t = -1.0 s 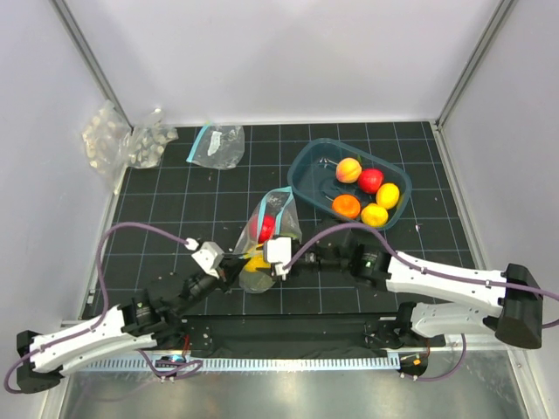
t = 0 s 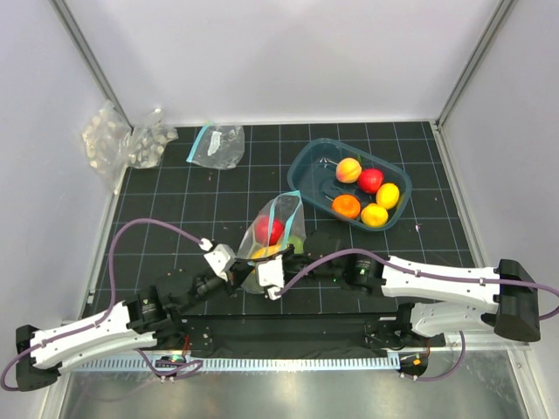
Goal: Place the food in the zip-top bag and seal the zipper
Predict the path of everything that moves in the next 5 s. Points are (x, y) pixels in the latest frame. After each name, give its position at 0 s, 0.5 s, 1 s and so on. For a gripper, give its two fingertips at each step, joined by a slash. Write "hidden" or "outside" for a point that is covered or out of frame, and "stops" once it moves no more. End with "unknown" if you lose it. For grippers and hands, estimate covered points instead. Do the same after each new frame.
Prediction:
clear zip-top bag filled with fruit: (271, 242) (271, 246) (266, 250) (261, 259) (254, 260) (249, 252) (247, 251) (242, 252) stops
robot's left gripper: (259, 262)/(259, 262) (248, 262)/(248, 262) (245, 262)/(245, 262) (231, 251)/(231, 251) (212, 242)/(212, 242) (206, 241)/(206, 241) (206, 241)/(206, 241) (199, 236)/(213, 240) (208, 216)/(239, 226) (193, 208)/(228, 211) (171, 215)/(198, 216)
robot's right gripper: (254, 264)/(253, 263) (248, 262)/(248, 261) (253, 253)/(253, 252) (270, 238)/(270, 237) (284, 229)/(284, 228) (298, 222)/(299, 221) (300, 218)/(301, 217) (307, 220)/(320, 203) (290, 213)/(320, 192) (306, 193)/(341, 186) (338, 188)/(374, 189)

